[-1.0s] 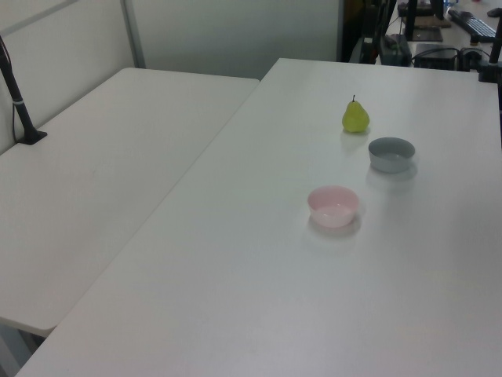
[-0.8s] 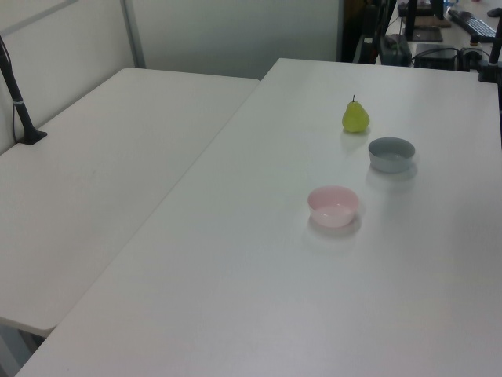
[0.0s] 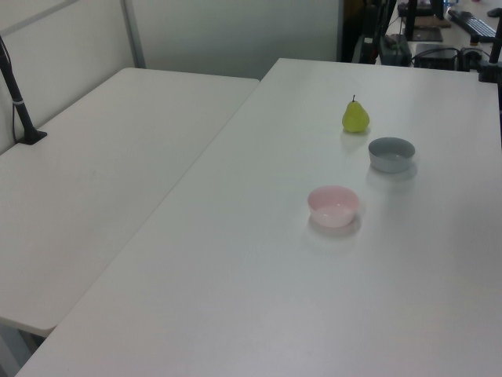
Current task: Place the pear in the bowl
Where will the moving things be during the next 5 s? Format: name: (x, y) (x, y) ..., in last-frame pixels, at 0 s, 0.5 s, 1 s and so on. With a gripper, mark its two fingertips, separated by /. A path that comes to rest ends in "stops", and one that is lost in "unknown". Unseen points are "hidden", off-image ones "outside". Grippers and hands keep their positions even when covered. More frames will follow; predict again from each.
green pear: (355, 118) (355, 118) (355, 118) (355, 118) (355, 118) (355, 118) (356, 114) (360, 97) (364, 74) (361, 69) (355, 94)
gripper: (375, 42)/(367, 54) (376, 36)/(378, 48) (387, 30)/(387, 44) (378, 59)/(375, 74) (370, 86)/(363, 101) (362, 104)/(354, 119) (358, 110)/(352, 120) (363, 92)/(358, 102) (367, 66)/(363, 74) (365, 61)/(362, 68) (356, 88)/(354, 96)

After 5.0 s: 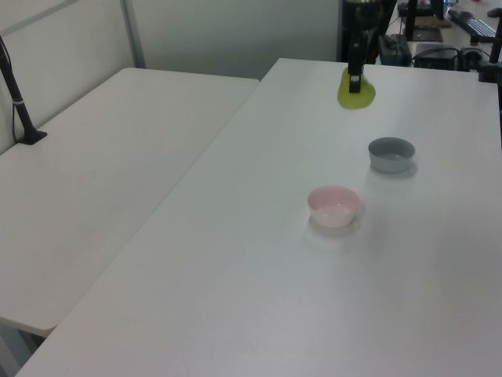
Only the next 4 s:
green pear: (356, 89) (343, 148) (330, 184) (331, 194) (332, 202) stops
gripper: (357, 84)/(354, 92) (343, 142)/(342, 153) (329, 176)/(328, 188) (329, 187)/(328, 200) (329, 179)/(327, 198) (339, 143)/(334, 161) (362, 100)/(355, 117) (380, 57)/(366, 72) (387, 43)/(377, 55)

